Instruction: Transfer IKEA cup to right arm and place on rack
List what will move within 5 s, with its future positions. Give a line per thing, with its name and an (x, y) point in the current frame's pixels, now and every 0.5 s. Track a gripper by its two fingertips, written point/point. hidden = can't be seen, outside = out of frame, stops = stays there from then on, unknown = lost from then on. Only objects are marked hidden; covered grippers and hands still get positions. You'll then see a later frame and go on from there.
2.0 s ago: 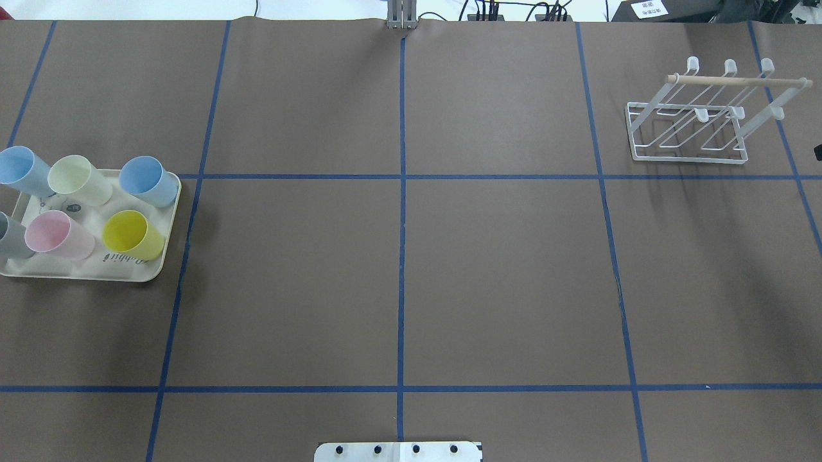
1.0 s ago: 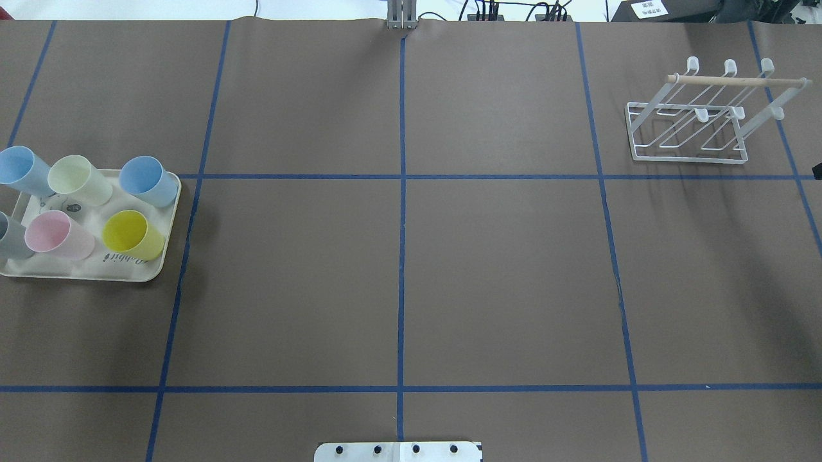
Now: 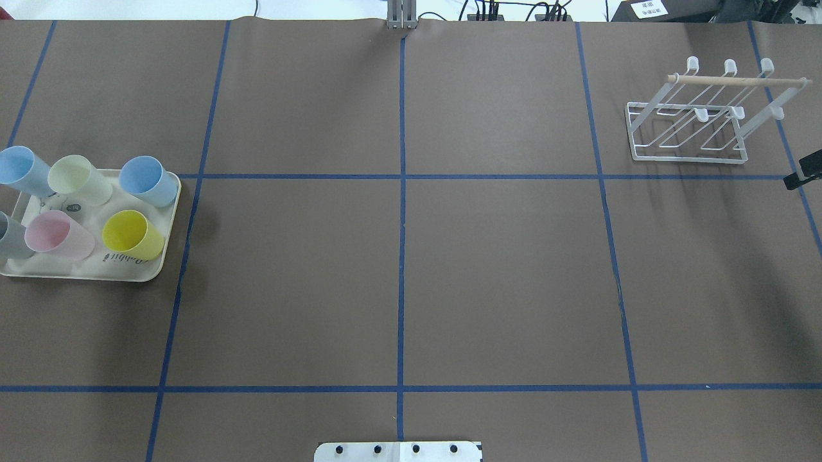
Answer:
light blue cup: (24, 173) (24, 173) (24, 173) (25, 173) (20, 163) (10, 136) (29, 100) (129, 98) (222, 105) (259, 93) (297, 81)
robot's left gripper: outside outside outside/(7, 173) outside/(3, 173) outside outside outside (92, 108)/(93, 107) (214, 130)/(215, 129) (247, 117)/(248, 115) (278, 108)/(278, 107)
robot's right gripper: (789, 184)/outside (781, 188)/(819, 188) (779, 189)/(817, 190) (773, 191)/(810, 190) (722, 184)/(760, 184) (660, 171)/(698, 170) (574, 159)/(618, 161) (478, 155)/(527, 165) (404, 157)/(446, 182) (383, 159)/(413, 194) (386, 152)/(409, 189)

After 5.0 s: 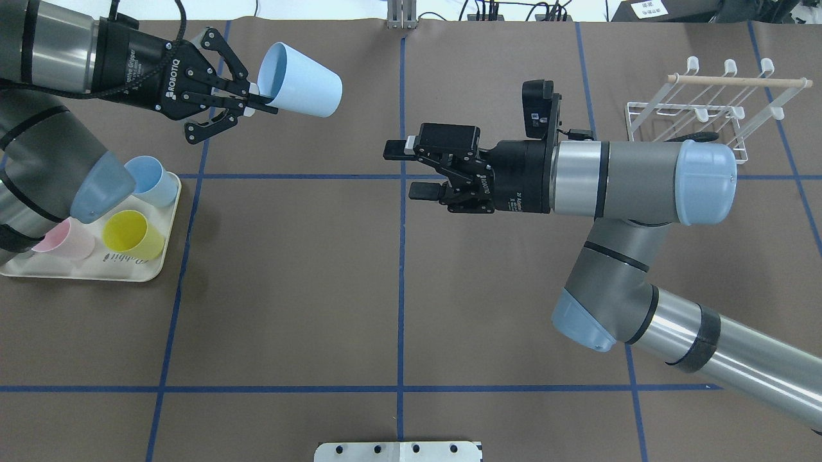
light blue cup: (299, 81) (306, 108) (306, 119) (308, 116) (310, 121) (314, 127) (317, 131) (320, 135) (320, 134) (336, 129) (402, 115)
robot's left gripper: (278, 109)/(278, 107) (282, 143)/(282, 141) (281, 152)/(281, 150) (282, 148)/(282, 146) (288, 158)/(288, 156) (291, 163)/(291, 161) (294, 166)/(294, 164) (295, 168)/(295, 166) (290, 186)/(294, 151) (250, 190)/(256, 107) (225, 181)/(229, 111)
robot's right gripper: (386, 151)/(409, 188) (386, 141)/(399, 181) (370, 153)/(372, 195) (351, 126)/(353, 170) (346, 115)/(349, 161) (347, 109)/(349, 155) (344, 107)/(346, 154) (340, 109)/(343, 152) (338, 114)/(341, 149) (356, 106)/(359, 138) (447, 98)/(461, 116)

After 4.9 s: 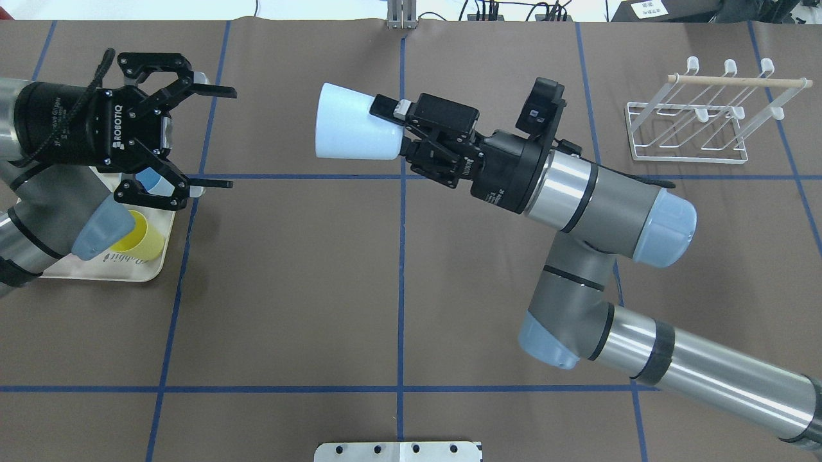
light blue cup: (360, 123) (536, 90) (662, 70) (721, 89) (754, 102) (740, 108) (725, 113) (717, 113) (714, 109) (713, 113) (700, 124)
robot's left gripper: (225, 179)/(226, 104) (212, 165)/(224, 110) (154, 149)/(176, 110) (138, 158)/(161, 122) (134, 161)/(157, 126) (132, 163)/(155, 127) (130, 164)/(154, 128) (130, 164)/(153, 128) (128, 166)/(151, 130) (128, 165)/(151, 130) (122, 169)/(147, 136)
robot's right gripper: (424, 103)/(435, 124) (549, 70)/(568, 83) (664, 53)/(693, 54) (737, 73)/(772, 61) (742, 93)/(778, 81) (719, 108)/(753, 95) (707, 104)/(740, 91) (706, 105)/(739, 92) (701, 100)/(733, 87) (701, 104)/(733, 92) (696, 108)/(738, 92)

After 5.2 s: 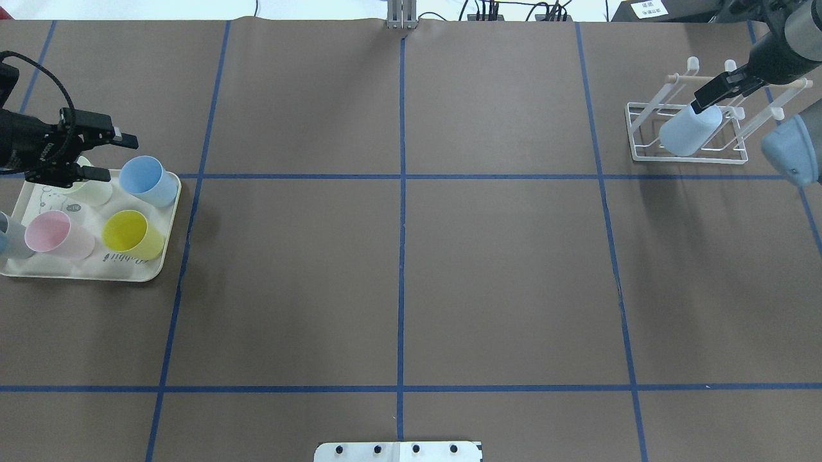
grey cup: (6, 237) (6, 237) (6, 237) (6, 237) (6, 237) (6, 237) (6, 238) (6, 243) (2, 222) (7, 144) (48, 126)
robot's left gripper: (110, 175)/(135, 146) (50, 203)/(81, 184) outside/(19, 184) outside outside outside outside outside outside outside (56, 106)/(58, 105)
robot's right gripper: (696, 108)/(740, 92) (692, 104)/(737, 87) (692, 101)/(738, 85) (691, 105)/(737, 89) (686, 109)/(731, 94) (684, 112)/(728, 98) (686, 115)/(730, 100) (686, 116)/(730, 101) (685, 114)/(729, 99) (654, 121)/(699, 112) (592, 136)/(633, 139)

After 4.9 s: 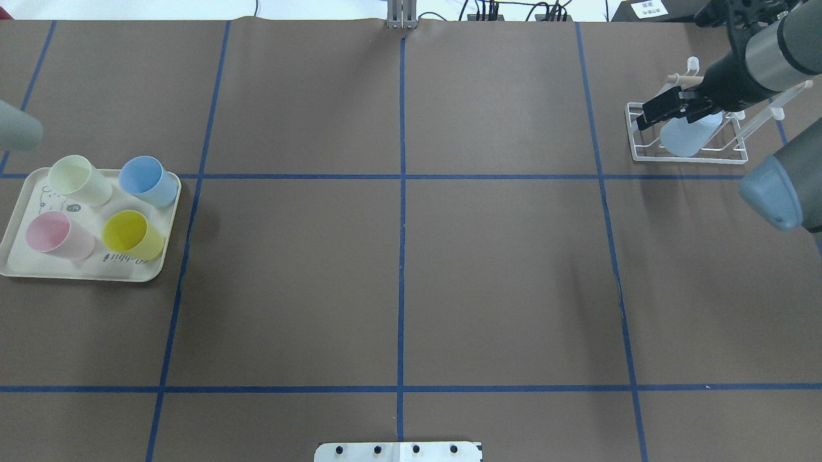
grey cup: (9, 126) (180, 128) (287, 163) (340, 159) (345, 120) (353, 115) (370, 116) (382, 121) (388, 123) (391, 118) (427, 105)
robot's left gripper: (24, 107)/(25, 106) (162, 139)/(163, 138) (264, 196)/(265, 194) (321, 181)/(322, 179) (325, 151)/(325, 149) (336, 156)/(336, 153) (353, 157)/(353, 154) (365, 165)/(365, 163) (367, 167)/(367, 164) (361, 192)/(360, 140) (298, 205)/(297, 109)
robot's right gripper: (604, 134)/(647, 134) (564, 143)/(600, 157) (546, 128)/(573, 152) (514, 93)/(529, 133) (472, 85)/(473, 137) (427, 89)/(428, 145) (410, 89)/(413, 146) (404, 93)/(406, 151) (400, 98)/(401, 147) (397, 102)/(399, 144) (430, 73)/(428, 115)

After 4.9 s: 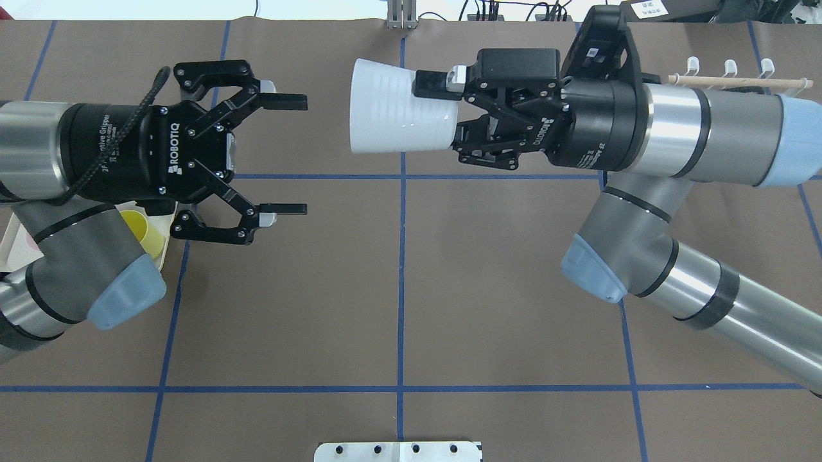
grey cup: (402, 108) (512, 94) (623, 80) (722, 72) (780, 88) (799, 108) (779, 99) (769, 101) (760, 105) (752, 110) (743, 116)
robot's left gripper: (315, 205)/(313, 108) (262, 206)/(265, 122) (190, 162)/(201, 102) (78, 118)/(98, 76) outside/(29, 90) outside outside stops
robot's right gripper: (414, 87)/(413, 129) (513, 38)/(518, 73) (654, 63)/(667, 77) (763, 61)/(785, 59) (813, 88)/outside (793, 106)/outside (774, 97)/(804, 88) (757, 90)/(787, 81) (749, 97)/(779, 87) (741, 105)/(771, 94) (730, 114)/(761, 102)

